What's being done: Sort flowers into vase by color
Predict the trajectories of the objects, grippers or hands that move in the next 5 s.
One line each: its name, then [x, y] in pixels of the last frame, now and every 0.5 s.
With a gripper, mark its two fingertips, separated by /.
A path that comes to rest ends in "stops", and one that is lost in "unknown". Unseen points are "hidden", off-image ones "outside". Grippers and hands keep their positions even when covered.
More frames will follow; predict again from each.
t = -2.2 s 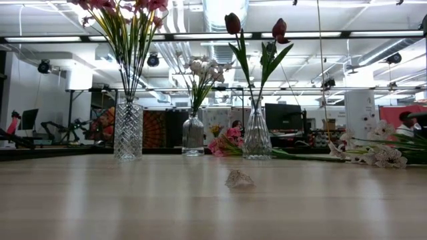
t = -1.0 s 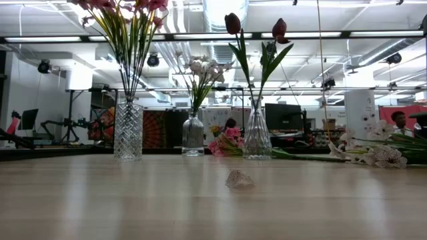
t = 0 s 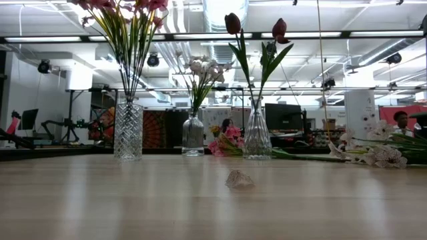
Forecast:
white flower bunch with green stem: hidden hidden hidden hidden [191, 20] [193, 20] [193, 23] [195, 24] [198, 25] [199, 26] [195, 30]
robot's right gripper: outside outside outside outside outside [186, 28]/[186, 28] [188, 35]/[188, 35] [189, 32]/[189, 32] [193, 33]/[193, 34] [196, 35]/[196, 35] [192, 44]/[192, 44]

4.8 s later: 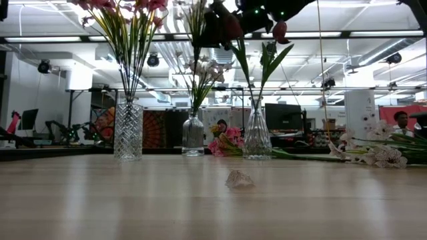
white flower bunch with green stem: [196, 29] [194, 32] [193, 35] [193, 36] [193, 37] [193, 38] [193, 39] [193, 40] stops
robot's right gripper: [192, 43]/[192, 44] [192, 44]/[192, 44] [189, 52]/[189, 52] [189, 56]/[189, 56] [189, 56]/[189, 56] [189, 58]/[189, 58] [189, 58]/[189, 58] [189, 59]/[189, 59] stops

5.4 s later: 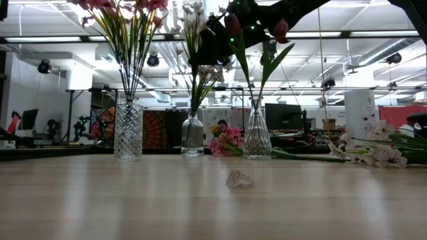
white flower bunch with green stem: [193, 43] [193, 43] [193, 42] [194, 44] [194, 45] [194, 48] [193, 49] stops

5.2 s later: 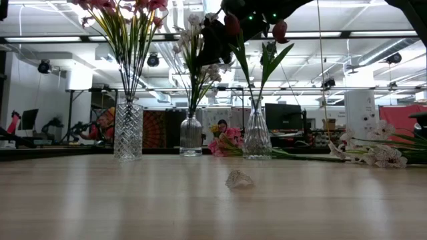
white flower bunch with green stem: [193, 53] [193, 53] [193, 57] [193, 63] [193, 63] [193, 65] stops
robot's right gripper: [193, 67]/[193, 67] [192, 65]/[192, 65] [192, 69]/[192, 69] [191, 75]/[191, 75] [192, 76]/[192, 76] [192, 78]/[192, 78] [193, 80]/[193, 80] [191, 76]/[191, 76] [190, 71]/[194, 73] [193, 61]/[198, 65] [195, 62]/[199, 65]

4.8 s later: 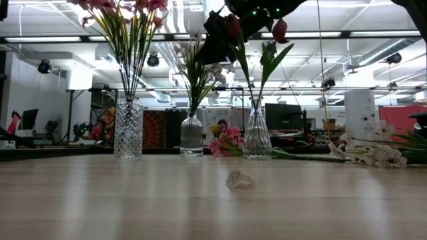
white flower bunch with green stem: [193, 68] [193, 68] [193, 68] [193, 69] [192, 73] [191, 76] [190, 79] [191, 79] stops
robot's right gripper: [195, 60]/[200, 63] [196, 63]/[198, 65] [197, 64]/[197, 64] [197, 66]/[197, 66] [196, 75]/[196, 75] [195, 79]/[195, 79] [194, 81]/[195, 81] [193, 71]/[197, 73] [198, 43]/[202, 48] outside/[217, 0] outside

